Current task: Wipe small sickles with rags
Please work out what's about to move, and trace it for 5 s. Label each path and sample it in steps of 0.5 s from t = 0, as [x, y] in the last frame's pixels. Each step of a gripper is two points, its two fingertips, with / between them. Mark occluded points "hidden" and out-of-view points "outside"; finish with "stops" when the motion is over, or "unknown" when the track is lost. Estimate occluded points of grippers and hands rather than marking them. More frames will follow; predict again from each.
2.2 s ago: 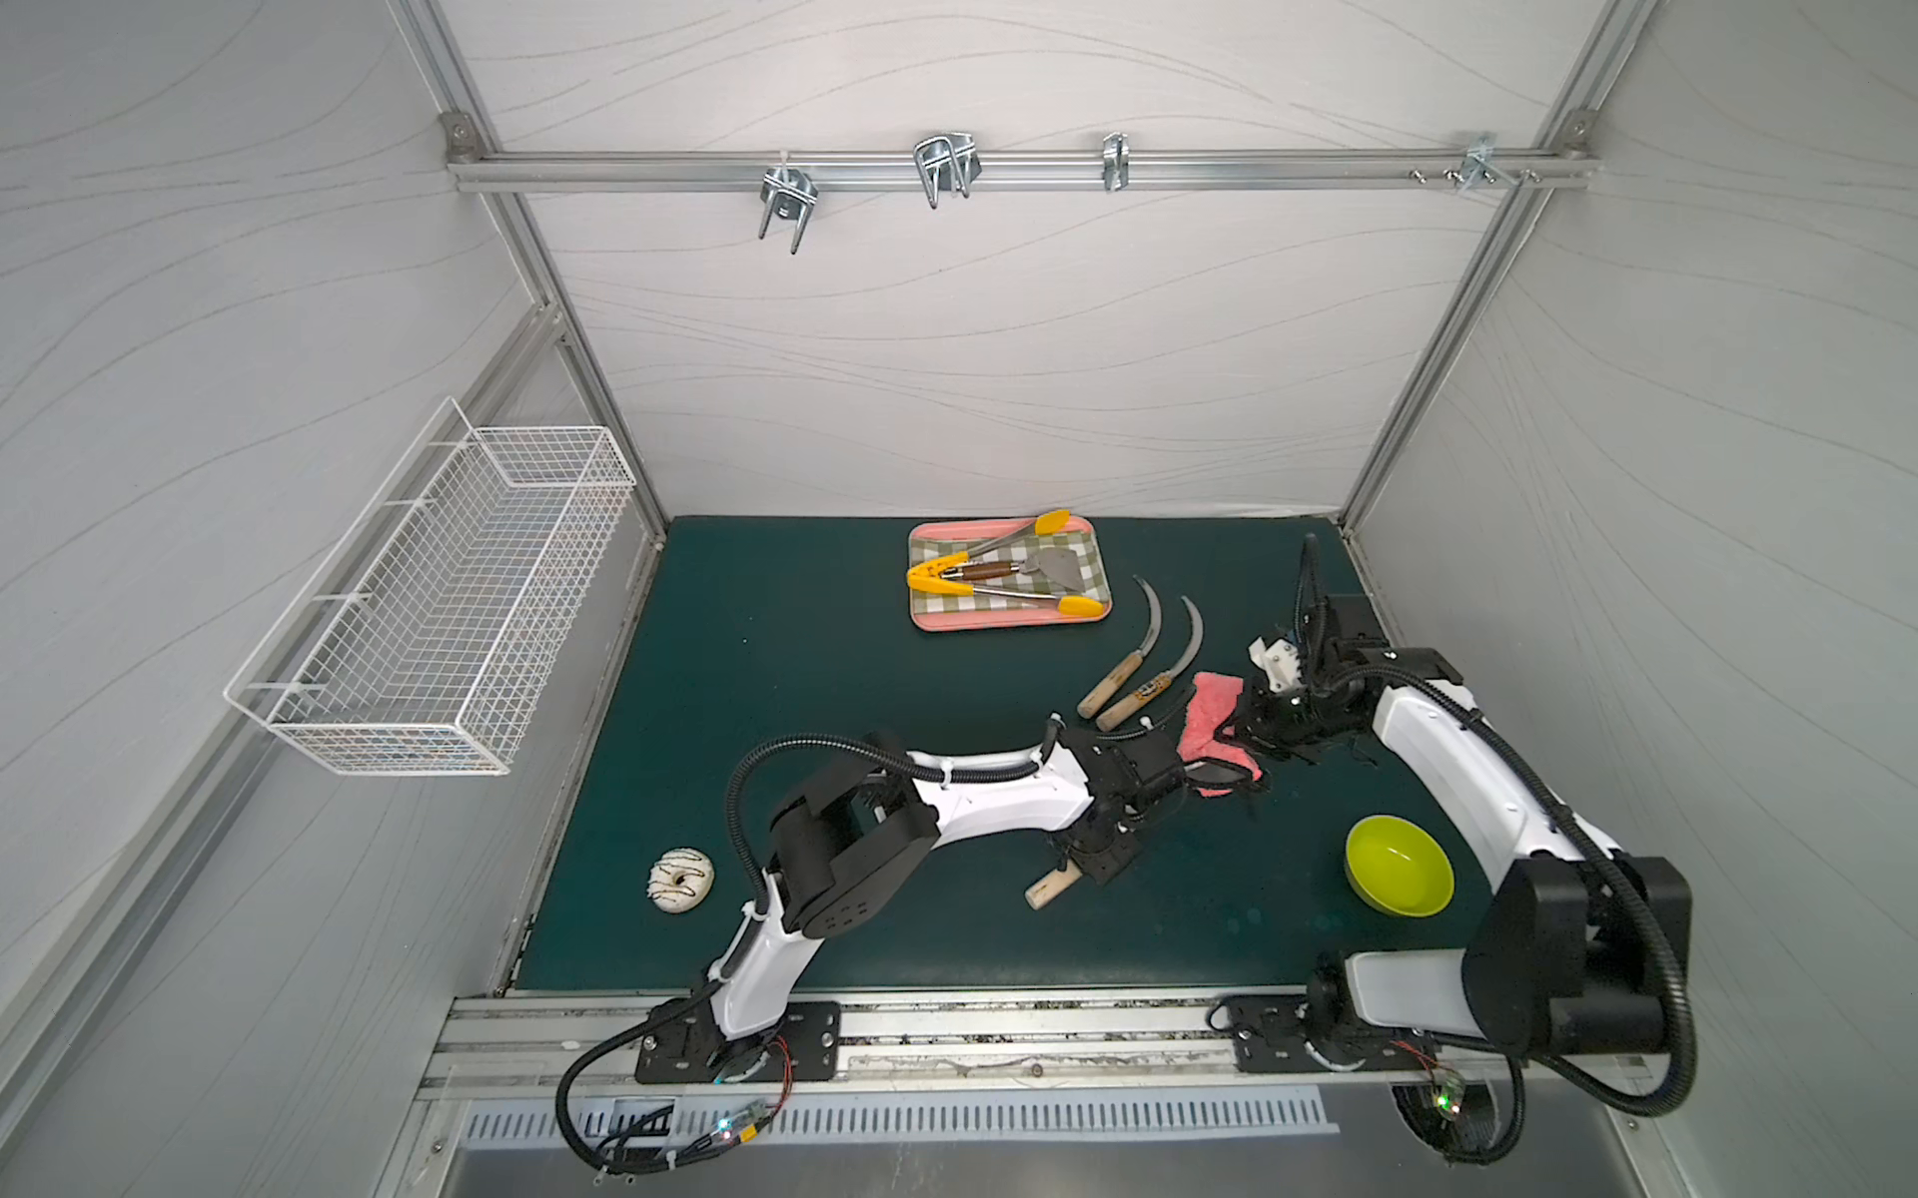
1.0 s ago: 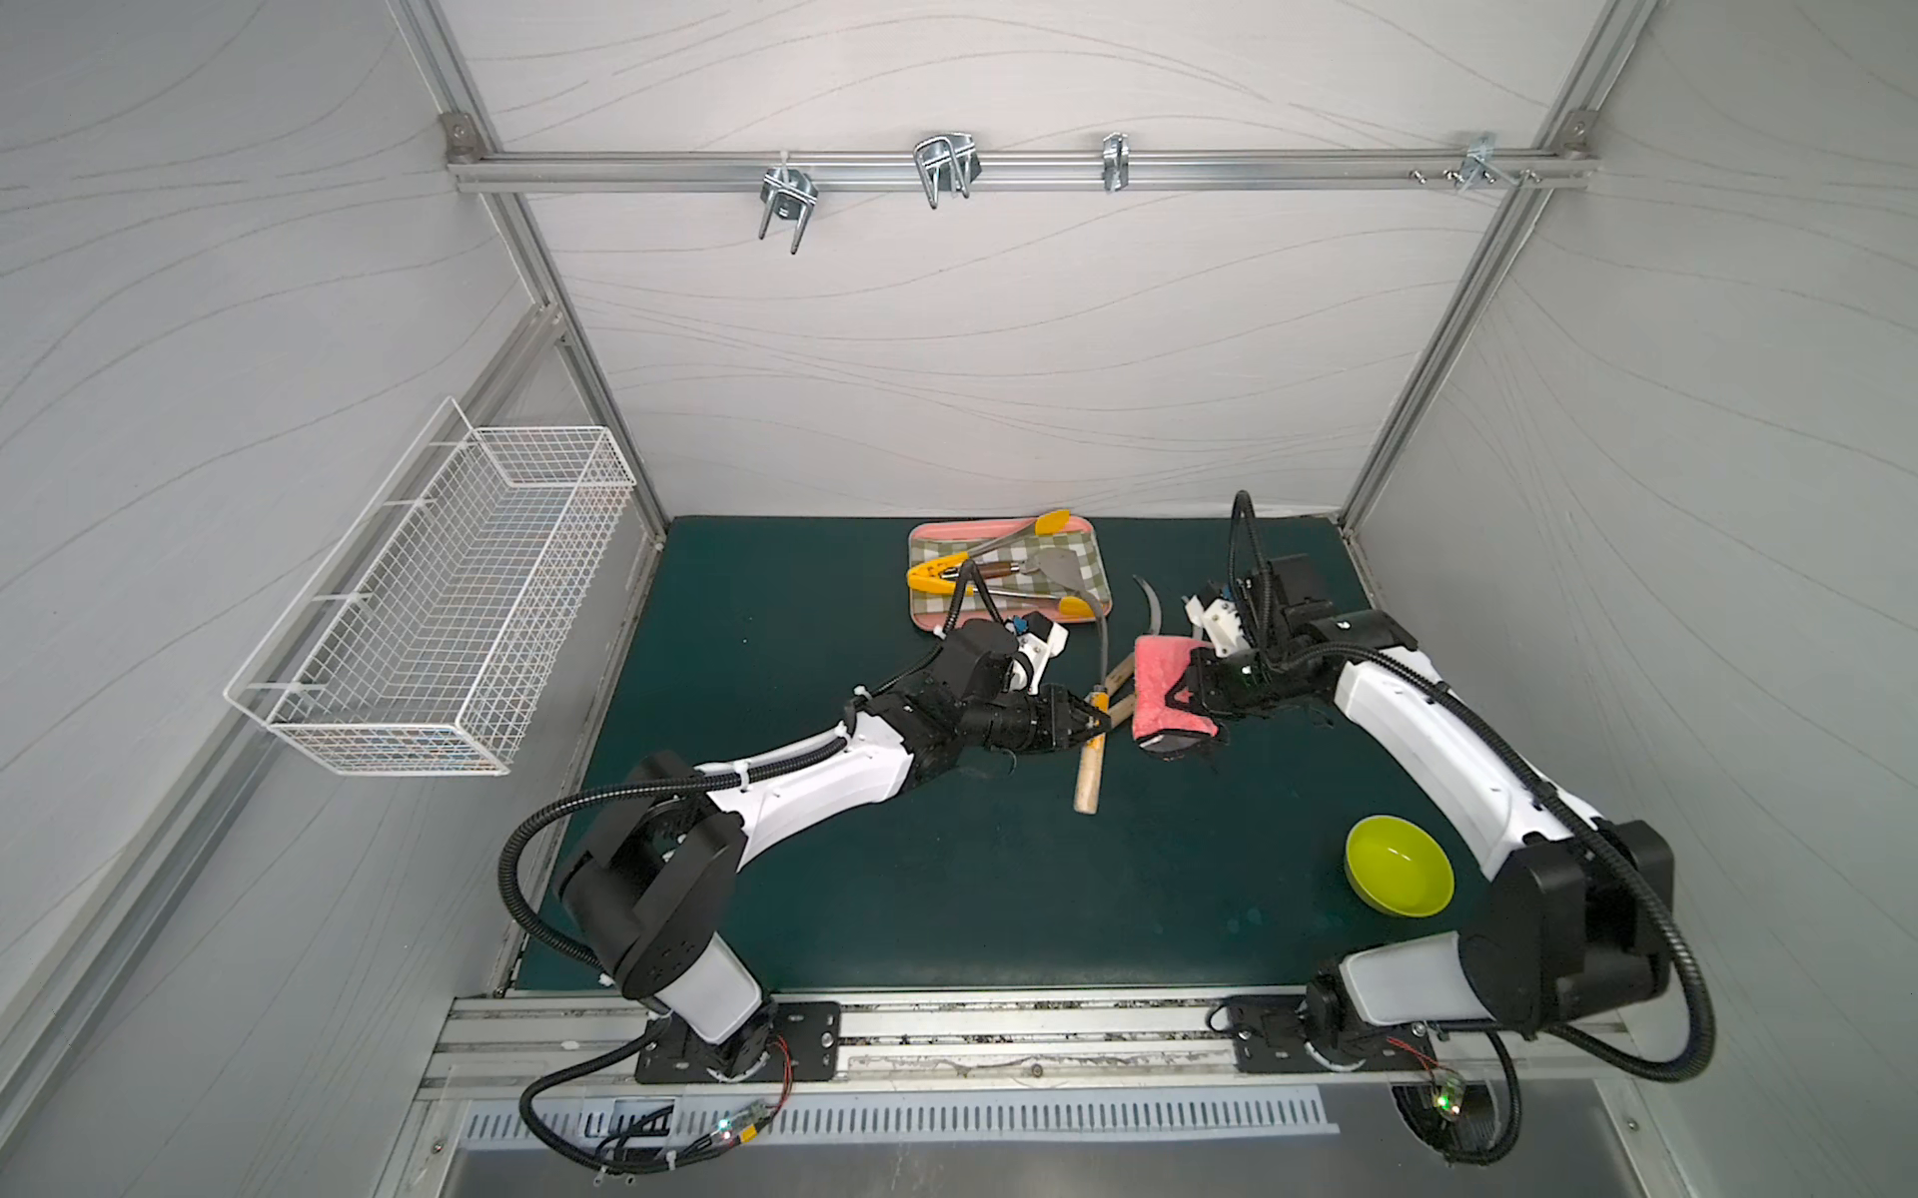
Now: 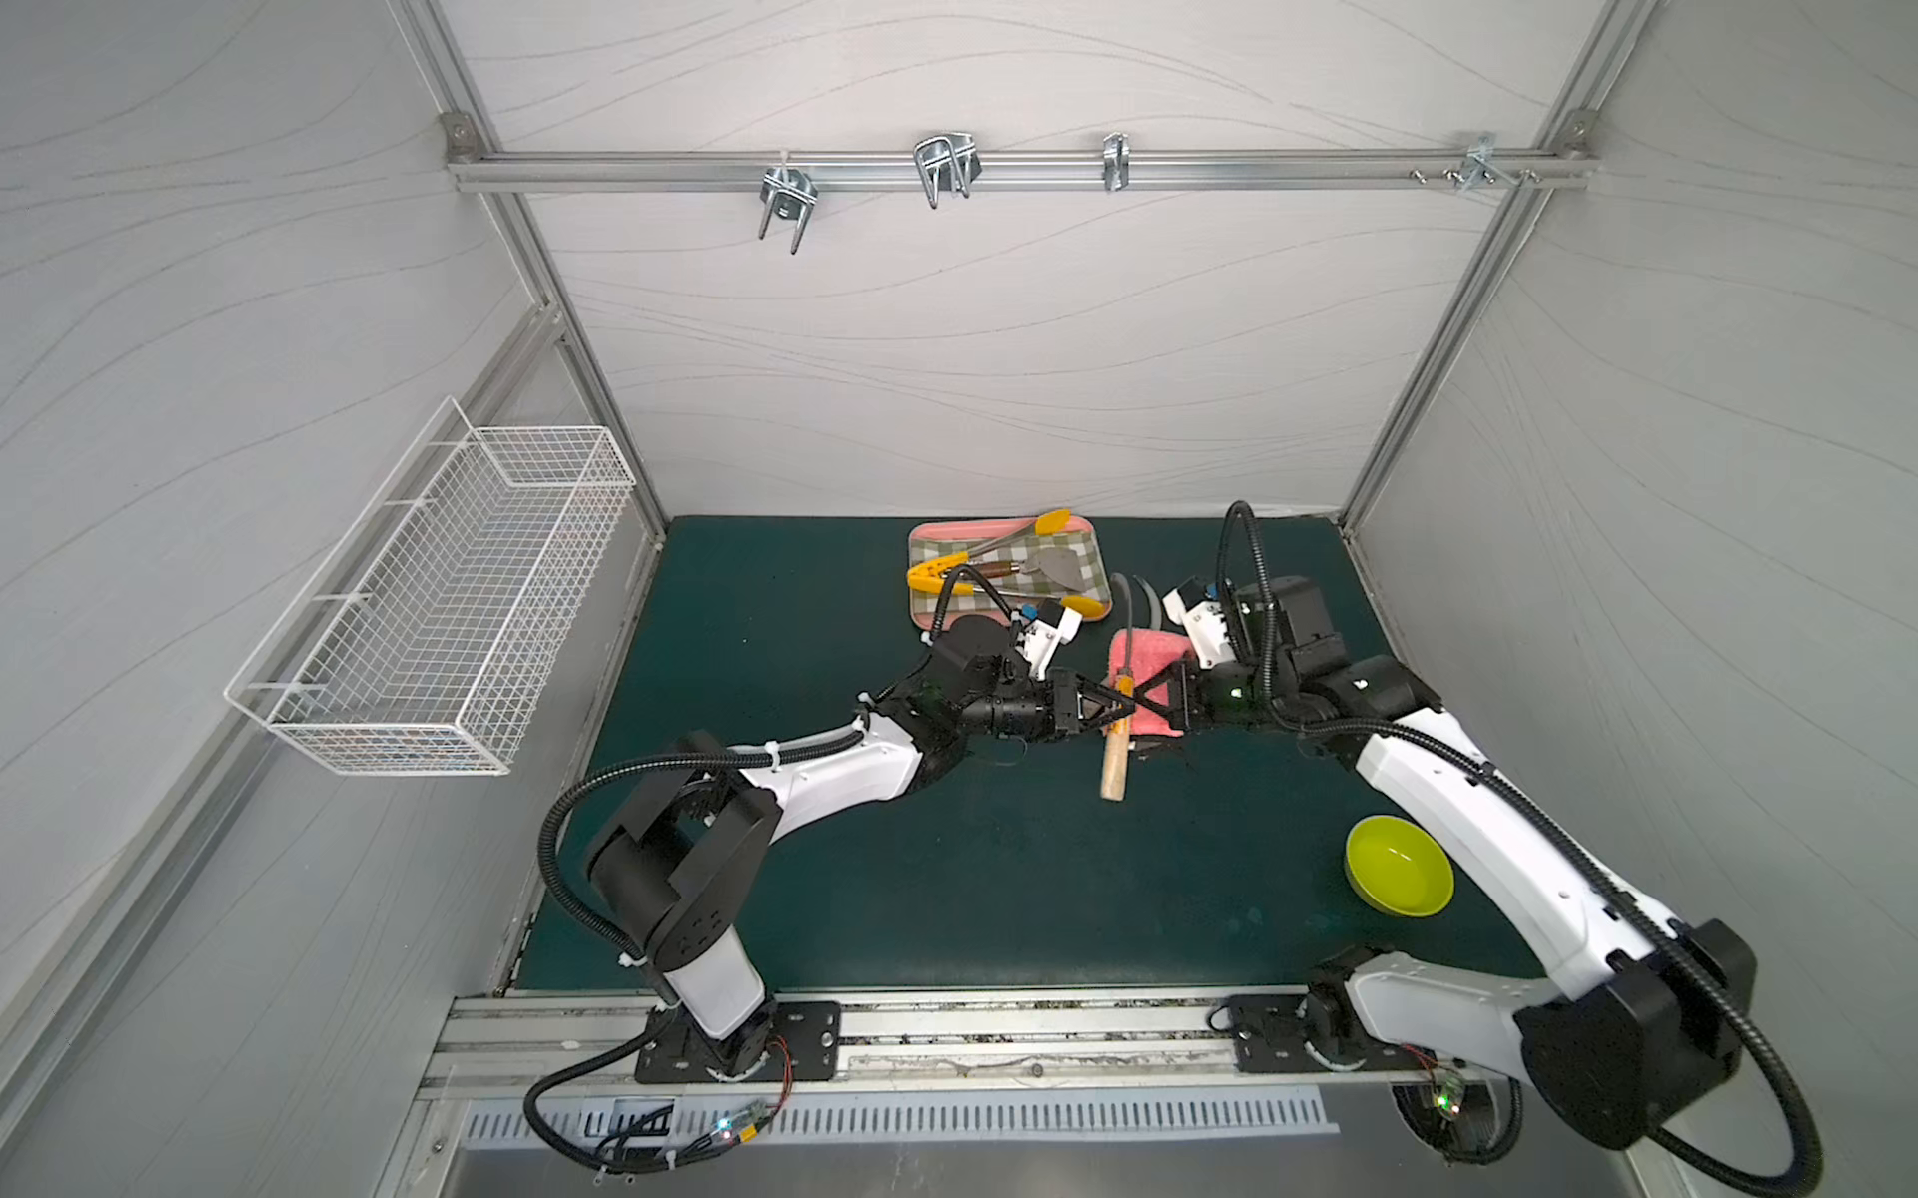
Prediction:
small sickle with wooden handle and orange collar: [1118, 698] [1100, 686] [1093, 682] [1090, 676] [1088, 672] [1086, 669] [1083, 670] [1080, 671] [1082, 657] [1075, 671] [1063, 692]
pink rag: [1148, 686] [1097, 770] [1129, 708] [1124, 689] [1105, 743] [1099, 757] [1098, 745] [1097, 733] [1109, 763] [1148, 769] [1144, 793]
left gripper: [1133, 713]/[1130, 698] [1109, 701]/[1106, 683] [1102, 697]/[1099, 681] [1099, 690]/[1096, 675] [1097, 684]/[1094, 669] [1095, 681]/[1092, 667] [1092, 683]/[1089, 670] [1089, 685]/[1085, 673] [1092, 672]/[1089, 657] [1085, 686]/[1084, 671] [1072, 707]/[1072, 693]
right gripper: [1139, 704]/[1136, 692] [1085, 776]/[1085, 764] [1121, 712]/[1121, 700] [1113, 695]/[1113, 683] [1091, 749]/[1088, 737] [1085, 762]/[1083, 750] [1085, 749]/[1084, 737] [1085, 736]/[1085, 724] [1100, 766]/[1099, 754] [1142, 768]/[1139, 756] [1140, 785]/[1135, 773]

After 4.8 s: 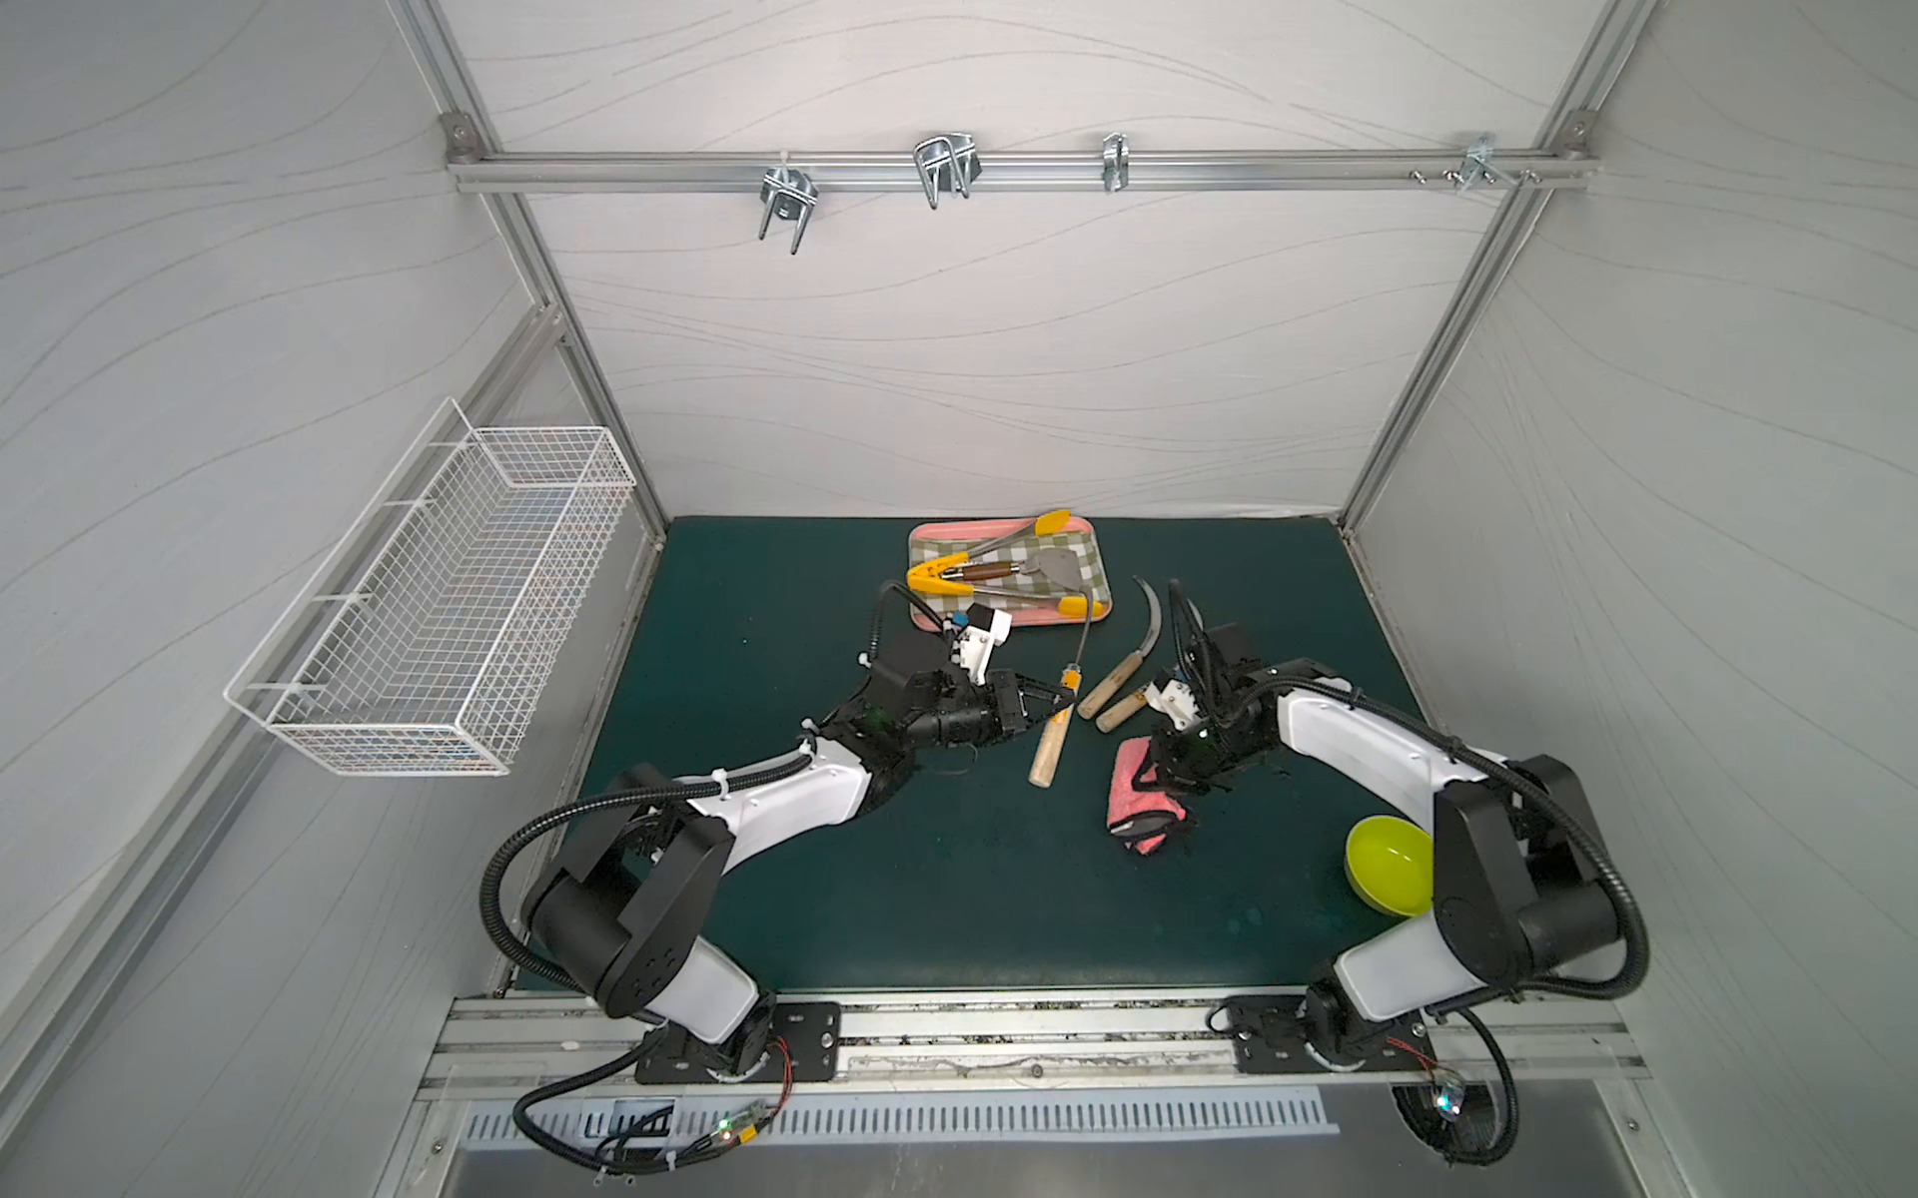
small sickle with wooden handle and orange collar: [1064, 689] [1061, 698] [1057, 707] [1051, 718] [1046, 723] [1043, 723] [1040, 728] [1040, 728] [1040, 716] [1043, 702] [1049, 698]
left gripper: [1073, 704]/[1073, 689] [1070, 713]/[1070, 699] [1066, 722]/[1066, 709] [1060, 733]/[1060, 721] [1053, 740]/[1053, 726] [1049, 740]/[1049, 725] [1046, 744]/[1046, 729] [1045, 749]/[1045, 731] [1046, 751]/[1040, 725] [1054, 756]/[1040, 724] [1061, 758]/[1049, 728]
right gripper: [1139, 788]/[1136, 776] [1141, 782]/[1135, 768] [1143, 776]/[1134, 760] [1136, 775]/[1123, 757] [1108, 764]/[1094, 746] [1070, 742]/[1060, 723] [1045, 734]/[1036, 714] [1036, 730]/[1029, 713] [1035, 713]/[1030, 699] [1043, 692]/[1040, 680] [1052, 686]/[1049, 674]

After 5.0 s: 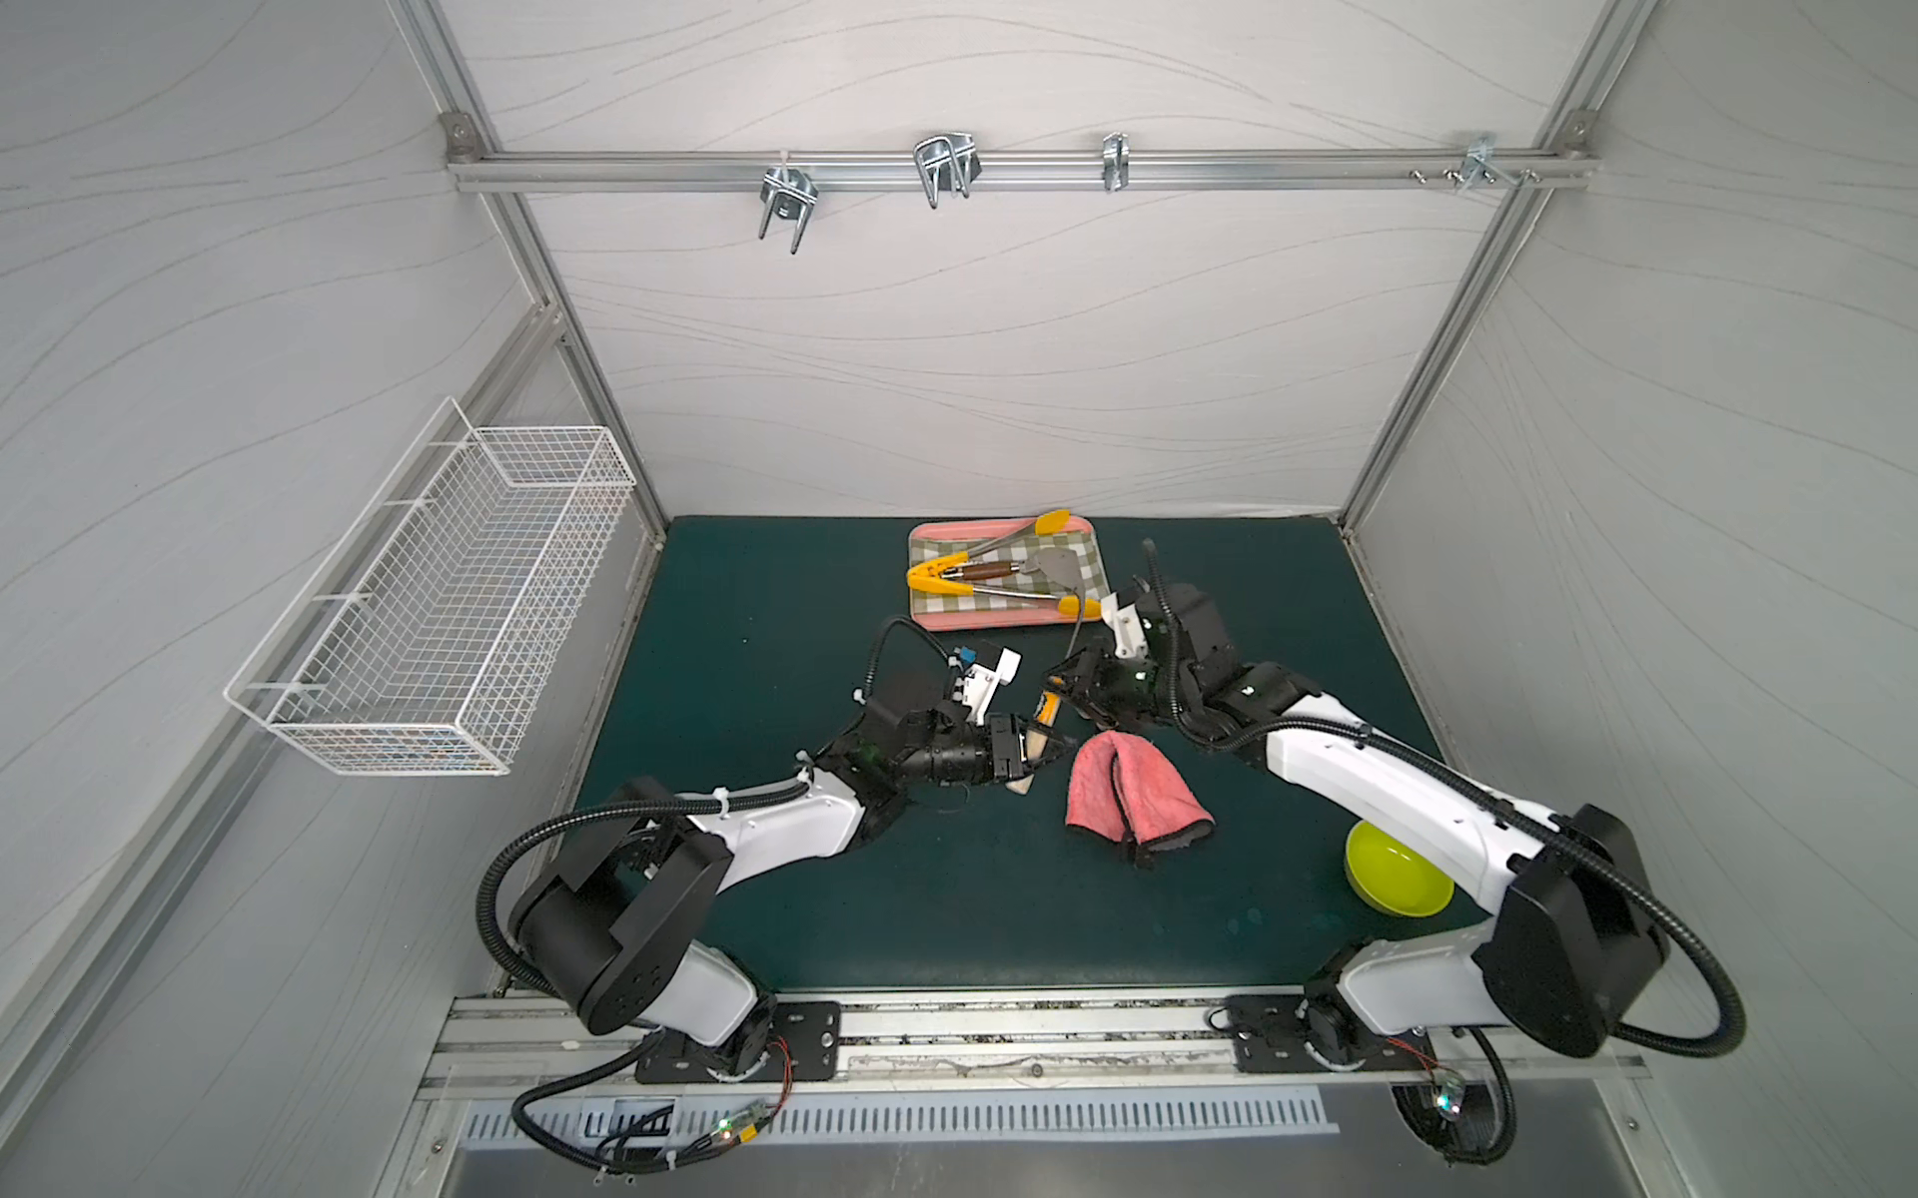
small sickle with wooden handle and orange collar: [1049, 698] [1039, 705] [1017, 710] [990, 716] [973, 719] [971, 721] [971, 725] [970, 724] [959, 724] [943, 733] [981, 728]
pink rag: [1133, 797] [1133, 797] [1133, 797] [1133, 798] [1115, 785] [1099, 773] [1097, 777] [1105, 805] [1091, 804] [1095, 797] [1099, 738]
left gripper: [1061, 758]/[1049, 728] [1049, 766]/[1046, 736] [1031, 771]/[1029, 746] [1004, 780]/[1004, 752] [988, 782]/[988, 754] [986, 783]/[986, 756] [986, 785]/[986, 758] [985, 784]/[985, 757] [976, 785]/[976, 758] [958, 798]/[958, 772] [997, 790]/[997, 766]
right gripper: [1052, 686]/[1049, 674] [1069, 700]/[1062, 677] [1112, 735]/[1097, 716] [1126, 786]/[1097, 776] [1106, 785]/[1077, 775] [1098, 776]/[1075, 765] [1107, 779]/[1090, 770] [1127, 794]/[1111, 785] [1089, 799]/[1071, 790] [1084, 797]/[1067, 788] [1093, 740]/[1082, 729]

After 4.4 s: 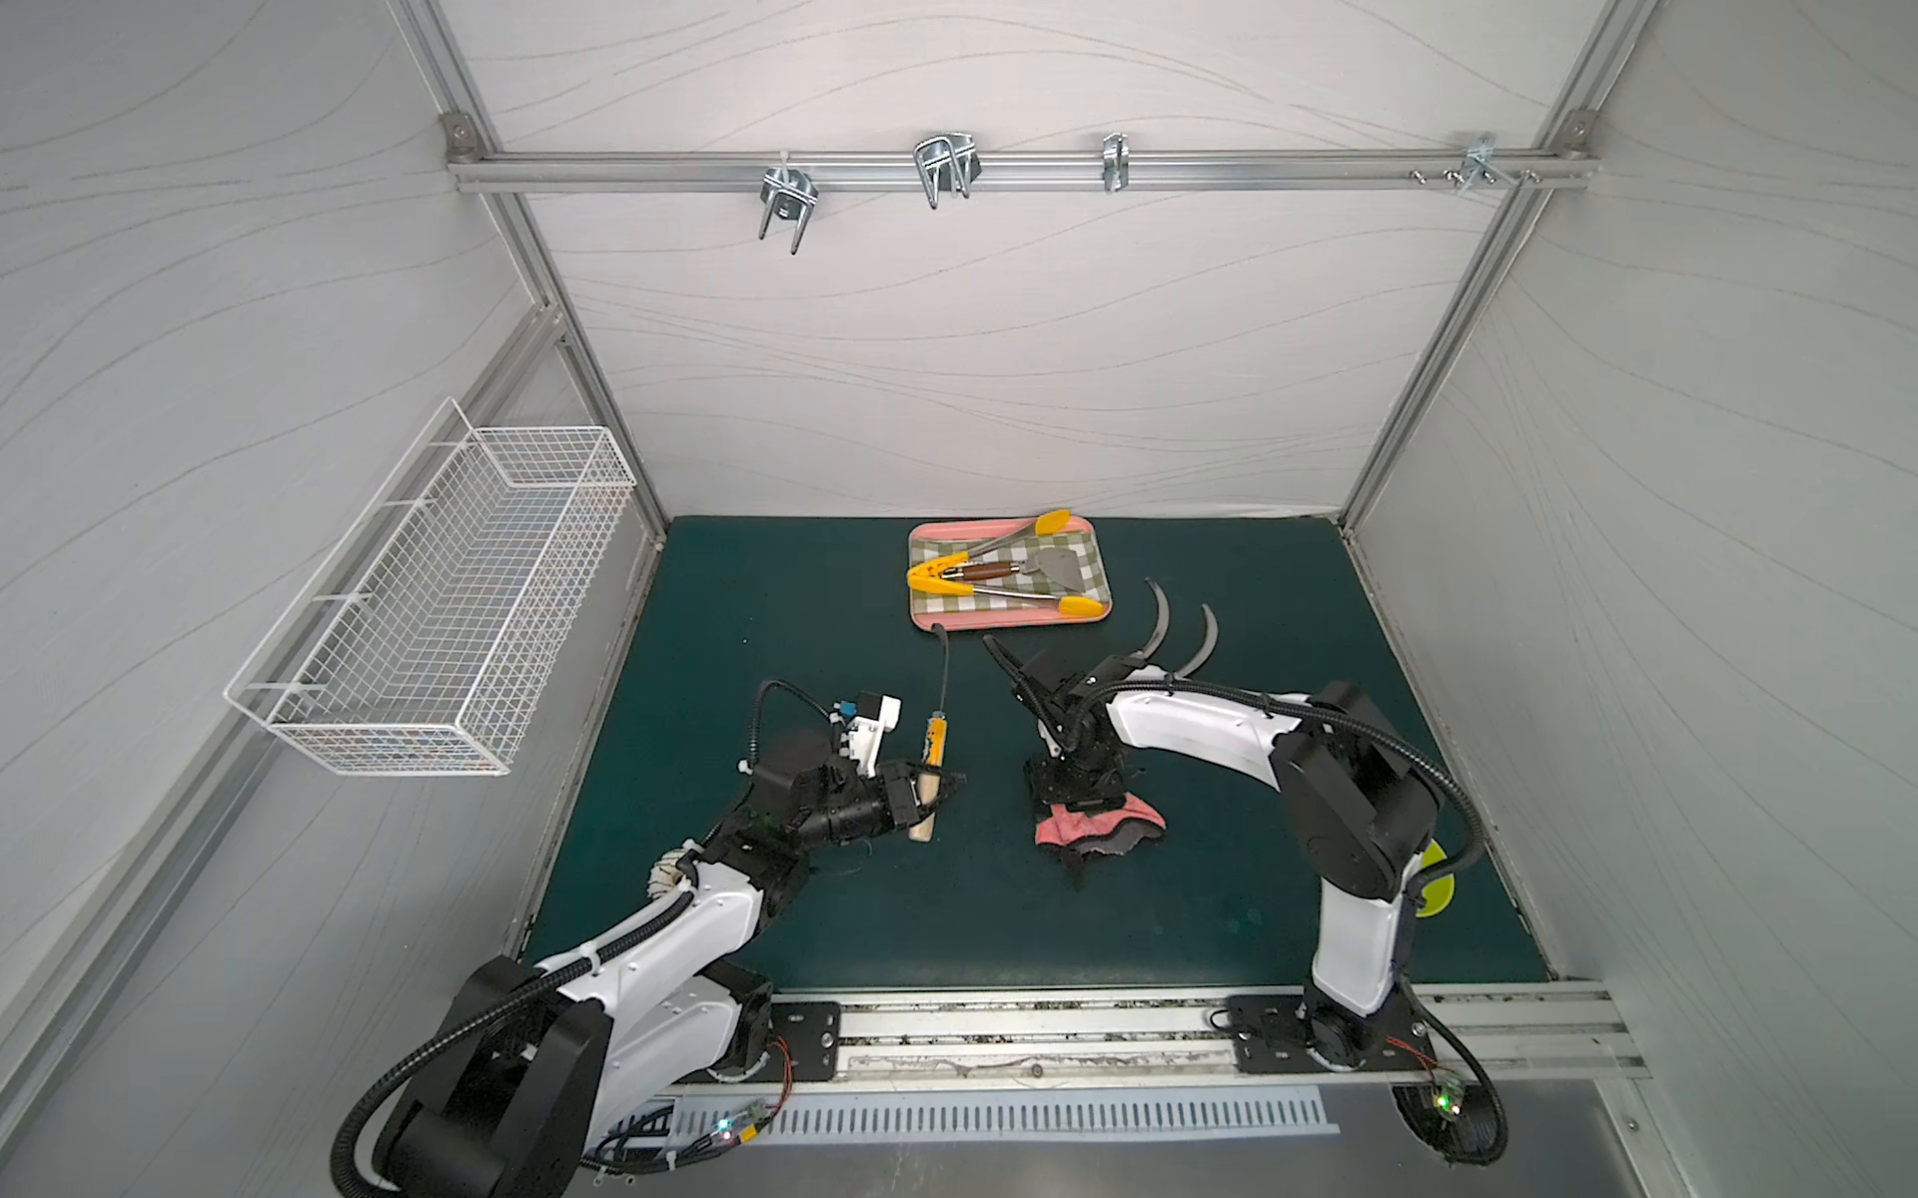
small sickle with wooden handle and orange collar: [935, 734] [973, 729] [1011, 725] [1046, 722] [1068, 720] [1073, 717] [1062, 721] [1058, 724] [1058, 721] [1058, 712] [1056, 699]
pink rag: [1094, 809] [1098, 750] [1103, 691] [1106, 651] [1105, 650] [1113, 664] [1132, 649] [1117, 615] [1094, 627] [1099, 634] [1125, 597]
left gripper: [950, 800]/[950, 773] [989, 792]/[989, 767] [1028, 784]/[1028, 761] [1065, 778]/[1065, 758] [1089, 774]/[1089, 756] [1094, 771]/[1094, 753] [1083, 775]/[1083, 757] [1079, 778]/[1079, 760] [1079, 775]/[1079, 757] [1080, 766]/[1079, 748] [1081, 752]/[1079, 735]
right gripper: [1082, 809]/[1064, 800] [1091, 751]/[1079, 741] [1100, 693]/[1094, 682] [1105, 652]/[1102, 640] [1104, 652]/[1101, 640] [1117, 674]/[1113, 662] [1136, 653]/[1133, 641] [1116, 615]/[1113, 603] [1087, 634]/[1084, 622] [1093, 650]/[1090, 638] [1128, 606]/[1125, 595]

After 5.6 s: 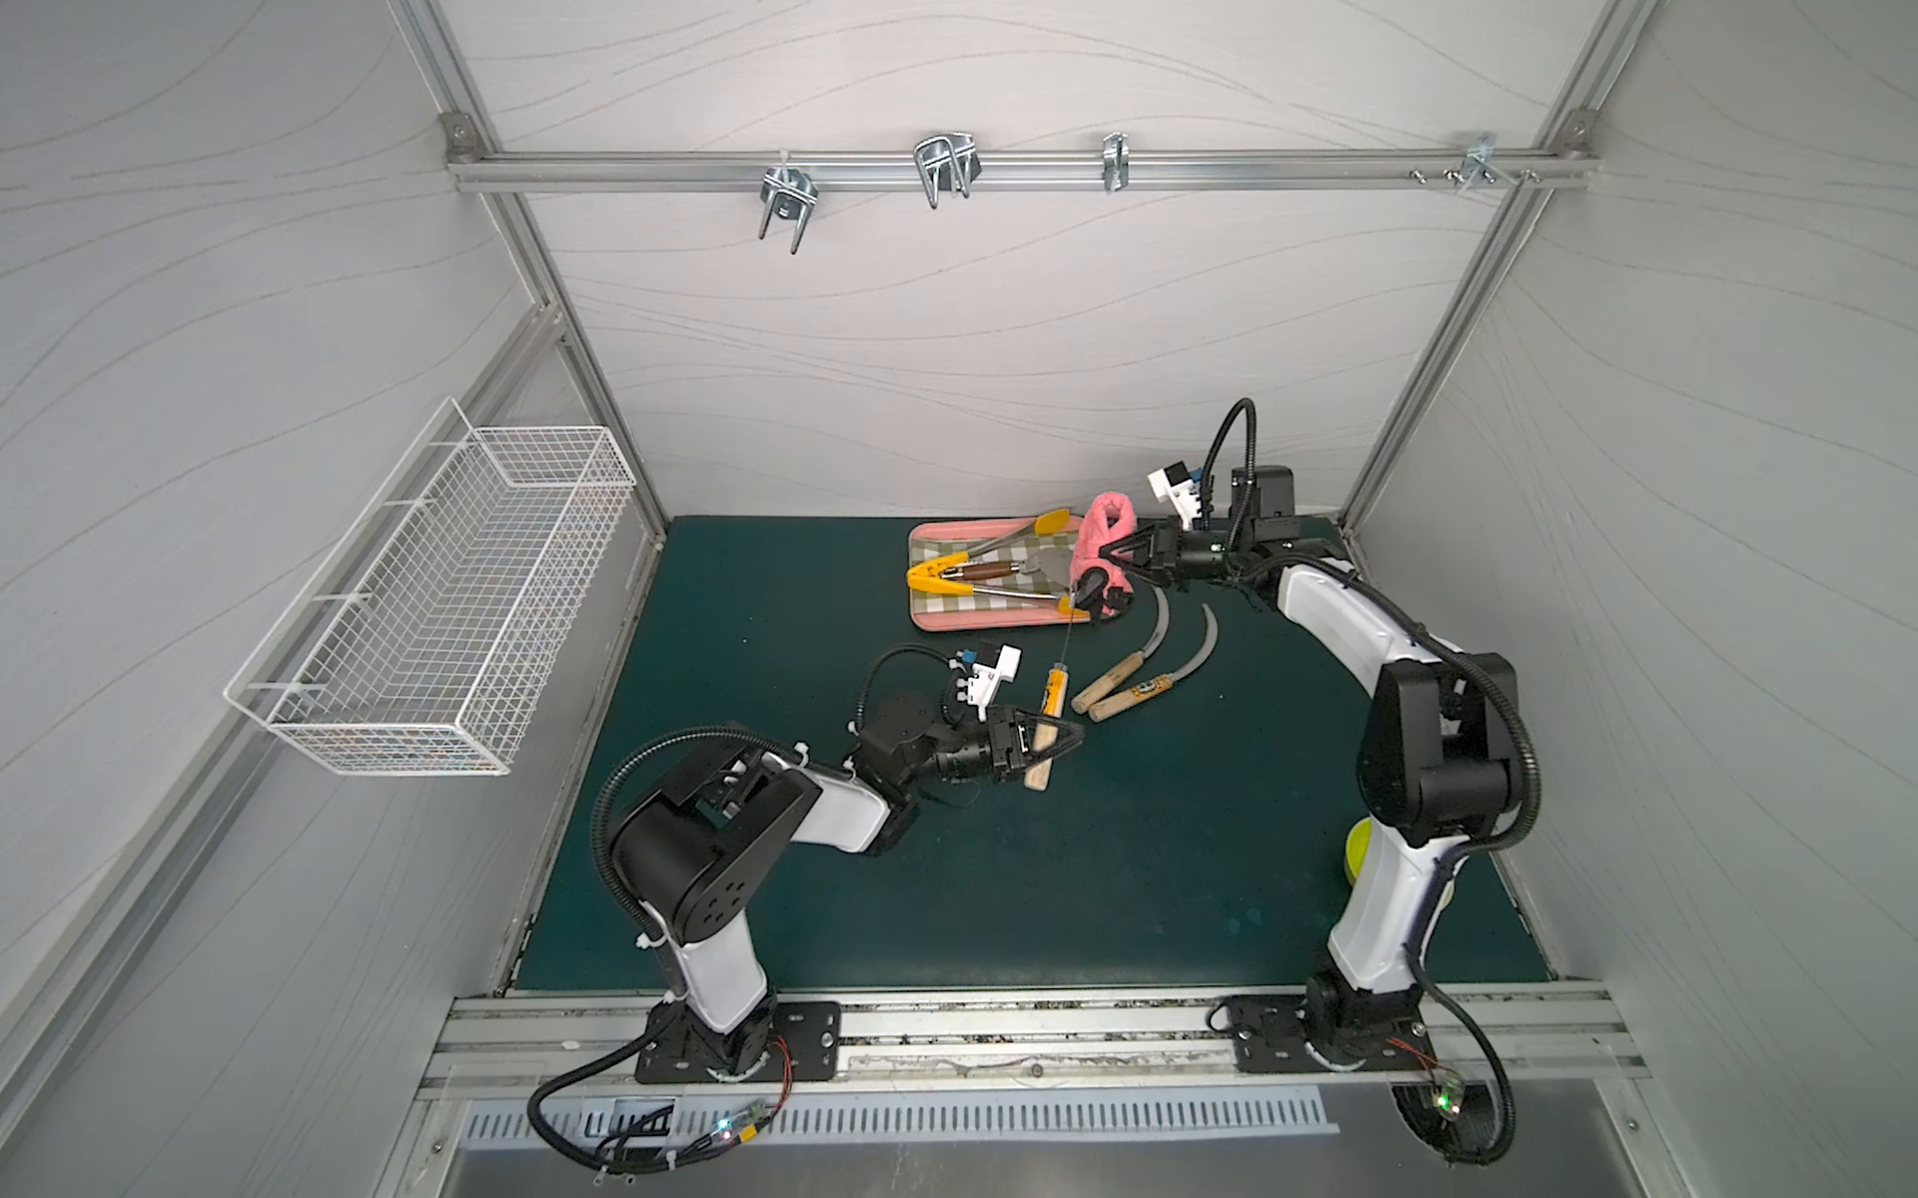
pink rag: [1103, 554] [1082, 566] [1061, 599] [1125, 567] [1139, 565] [1096, 584] [1079, 579] [1078, 617] [1134, 650] [1149, 670] [1114, 711]
left gripper: [1079, 746]/[1079, 728] [1079, 749]/[1079, 728] [1070, 746]/[1070, 728] [1068, 736]/[1068, 717] [1069, 731]/[1069, 710] [1077, 732]/[1075, 712] [1084, 730]/[1081, 710] [1083, 730]/[1079, 709] [1065, 726]/[1062, 707] [1044, 755]/[1039, 733] [1033, 787]/[1020, 770]
right gripper: [1103, 554]/[1100, 545] [1076, 575]/[1073, 563] [1058, 617]/[1055, 605] [1123, 581]/[1120, 569] [1140, 573]/[1137, 561] [1096, 586]/[1093, 574] [1078, 583]/[1075, 571] [1069, 625]/[1066, 613] [1134, 659]/[1131, 647] [1148, 680]/[1144, 668] [1112, 716]/[1106, 704]

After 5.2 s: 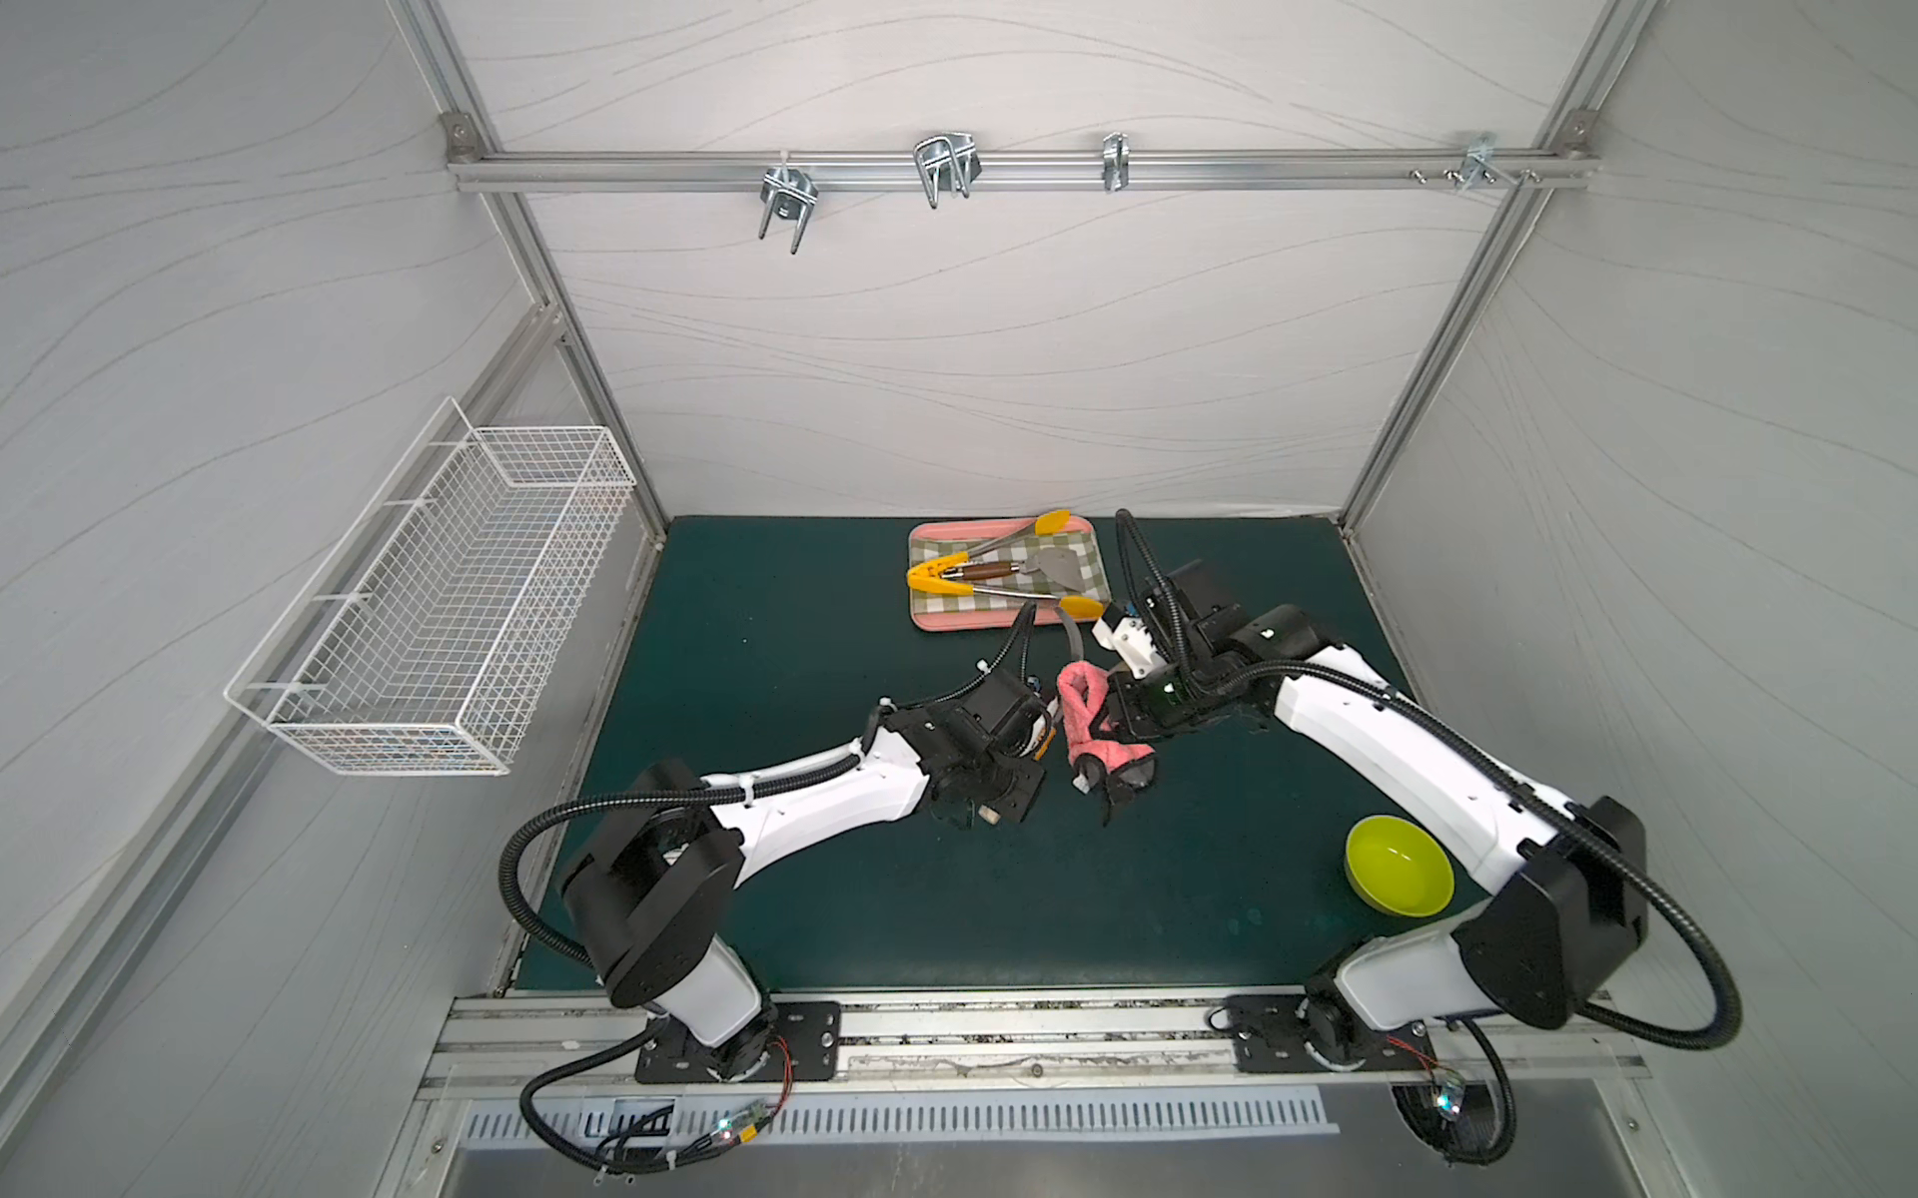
small sickle with wooden handle and orange collar: [1046, 725] [1040, 752] [1040, 773] [1047, 782] [1054, 791] [1057, 794] [1055, 791] [1046, 787] [1025, 779] [1019, 764] [1037, 701]
pink rag: [1100, 728] [1082, 737] [1073, 719] [1084, 661] [1096, 604] [1109, 588] [1101, 632] [1070, 670] [1055, 707] [1043, 743] [1121, 680]
left gripper: [1028, 800]/[1013, 785] [1013, 830]/[998, 815] [1010, 848]/[995, 833] [1017, 853]/[1002, 838] [1024, 859]/[1009, 844] [1025, 860]/[1011, 845] [1022, 857]/[1007, 842] [1014, 855]/[999, 840] [994, 850]/[979, 835] [989, 839]/[974, 824] [1025, 779]/[1007, 764]
right gripper: [1097, 731]/[1091, 719] [1079, 737]/[1073, 725] [1070, 716]/[1064, 704] [1083, 661]/[1078, 649] [1095, 605]/[1091, 593] [1108, 591]/[1105, 579] [1101, 639]/[1096, 627] [1071, 684]/[1066, 672] [1051, 724]/[1047, 712] [1034, 764]/[1031, 752] [1127, 689]/[1124, 677]

